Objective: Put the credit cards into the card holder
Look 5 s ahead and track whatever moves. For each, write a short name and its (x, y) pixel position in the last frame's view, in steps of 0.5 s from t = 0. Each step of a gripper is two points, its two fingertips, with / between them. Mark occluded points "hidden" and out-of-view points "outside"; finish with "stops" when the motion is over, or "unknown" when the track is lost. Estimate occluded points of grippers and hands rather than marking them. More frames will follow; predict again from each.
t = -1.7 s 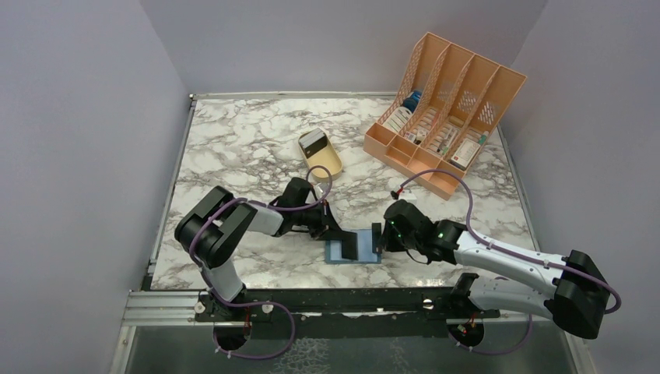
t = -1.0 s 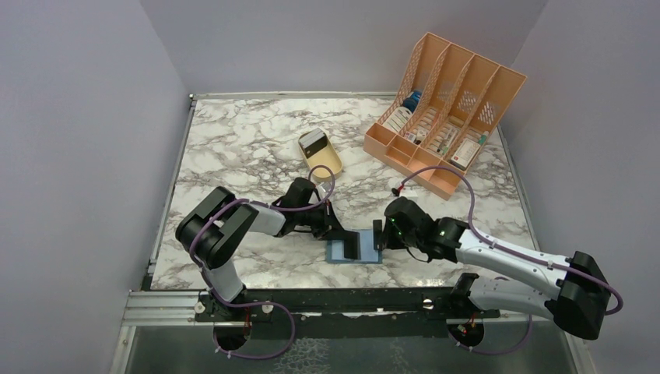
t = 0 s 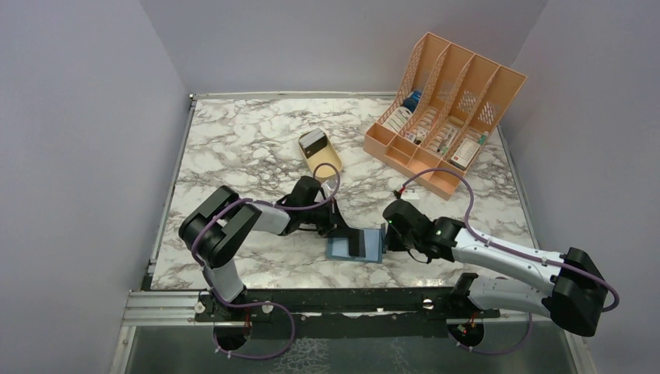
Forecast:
robot's left gripper: (354, 234)/(354, 234) (354, 235)/(355, 235) (347, 228)/(354, 226) (343, 226)/(352, 224) (345, 229)/(355, 227) (345, 228)/(355, 226) (341, 232)/(351, 230) (349, 236)/(359, 234) (354, 238)/(364, 236) (357, 239)/(366, 238) (348, 234)/(359, 232)

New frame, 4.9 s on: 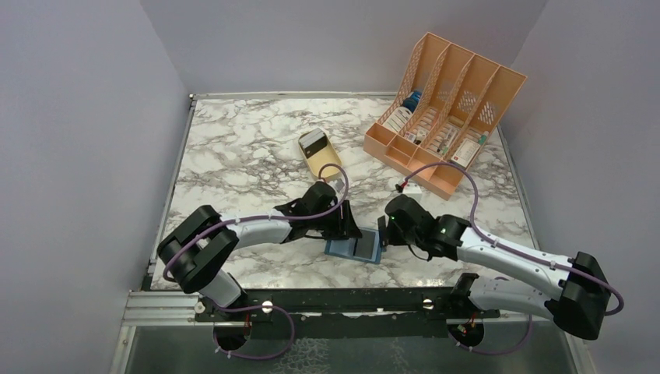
robot's left gripper: (350, 236)/(361, 235) (330, 225)/(336, 224) (324, 239)/(326, 239) (330, 245)/(331, 245) stops
robot's right gripper: (385, 232)/(387, 232) (369, 232)/(370, 233) (359, 239)/(360, 240) (363, 237)/(364, 237) (366, 238)/(367, 238) (368, 240)/(369, 241) (367, 241)/(368, 242) (367, 241)/(368, 242) (365, 243)/(367, 243) stops

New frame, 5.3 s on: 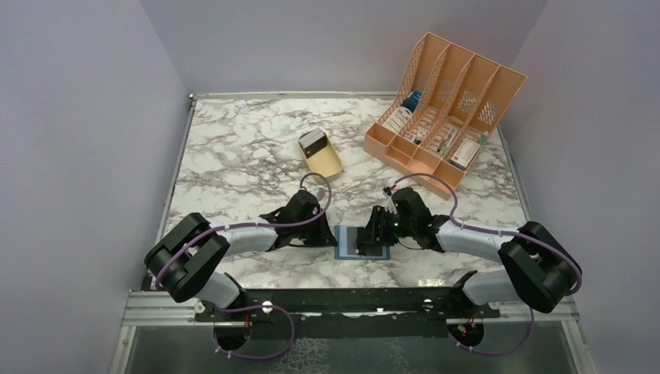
black credit card: (363, 242) (355, 242) (352, 242) (349, 243) (349, 243) (349, 243) (349, 243) (351, 243) (357, 243) stops
robot's left gripper: (335, 243)/(336, 243) (336, 243)/(337, 243) (331, 244)/(333, 243) (336, 235)/(344, 233) (339, 238)/(349, 237) (340, 239)/(350, 237) (342, 238)/(351, 236) (344, 240)/(353, 238) (352, 235)/(360, 233) (359, 231)/(368, 229) (368, 235)/(377, 233)
robot's right gripper: (357, 240)/(365, 242) (353, 243)/(359, 244) (353, 243)/(358, 244) (363, 237)/(371, 238) (367, 240)/(373, 241) (368, 243)/(374, 244) (368, 243)/(374, 243) (368, 243)/(373, 243) (368, 242)/(373, 243) (374, 239)/(379, 240) (389, 223)/(394, 225)

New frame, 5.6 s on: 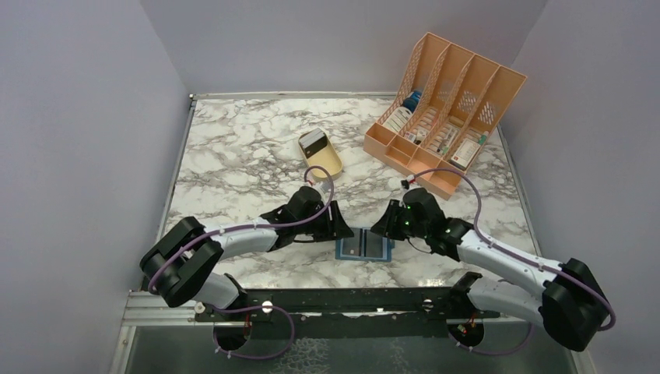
robot's right gripper: (372, 229)/(376, 230) (363, 236)/(366, 236) (361, 239)/(363, 239) stops

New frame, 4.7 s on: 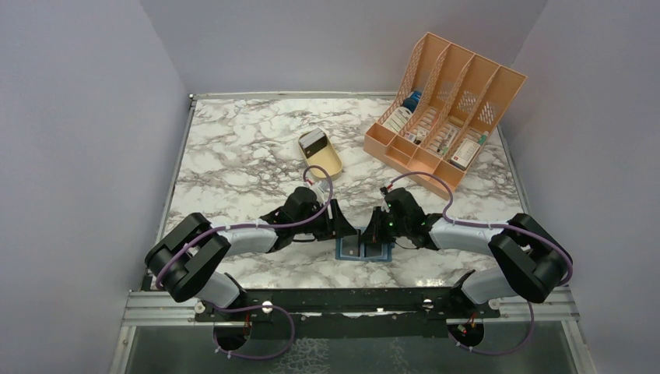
black credit card: (351, 244) (351, 244) (351, 244) (351, 244) (351, 244) (351, 245) (351, 245) (351, 245) (353, 244) (356, 244) (365, 244)
robot's left gripper: (345, 235)/(356, 232) (341, 237)/(353, 235) (342, 237)/(354, 234) (346, 236)/(358, 233) (342, 235)/(353, 232) (340, 233)/(354, 230) (342, 235)/(356, 232) (343, 235)/(357, 233) (349, 233)/(361, 230) (352, 232)/(364, 229) (358, 232)/(369, 229)
robot's right gripper: (360, 240)/(362, 240) (360, 240)/(361, 240) (360, 240)/(361, 240) (360, 240)/(361, 240) (359, 240)/(361, 241) (360, 241)/(361, 241) (360, 241)/(361, 241) (360, 241)/(361, 241) (359, 241)/(361, 241) (360, 240)/(365, 241) (371, 230)/(377, 231)

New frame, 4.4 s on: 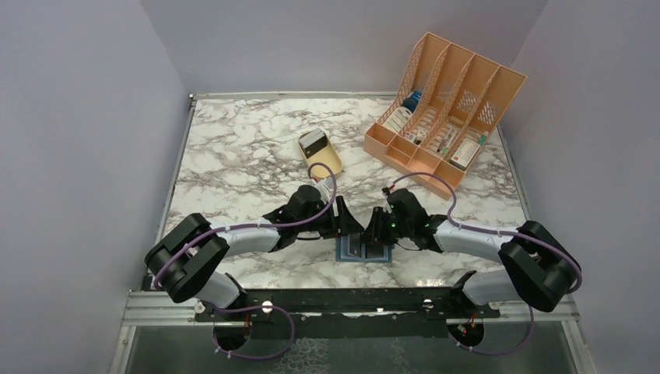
black credit card: (355, 244) (364, 244) (372, 245) stops
robot's left gripper: (352, 232)/(363, 229) (356, 233)/(367, 230) (369, 233)/(381, 231) (365, 223)/(379, 223) (315, 145)/(328, 148) (312, 127)/(325, 137) (306, 128)/(318, 139) (305, 133)/(317, 144) (307, 136)/(314, 142) stops
robot's right gripper: (359, 240)/(364, 241) (367, 232)/(373, 234) (393, 213)/(400, 215) (394, 214)/(402, 216) (390, 215)/(398, 216) (386, 216)/(394, 216) stops

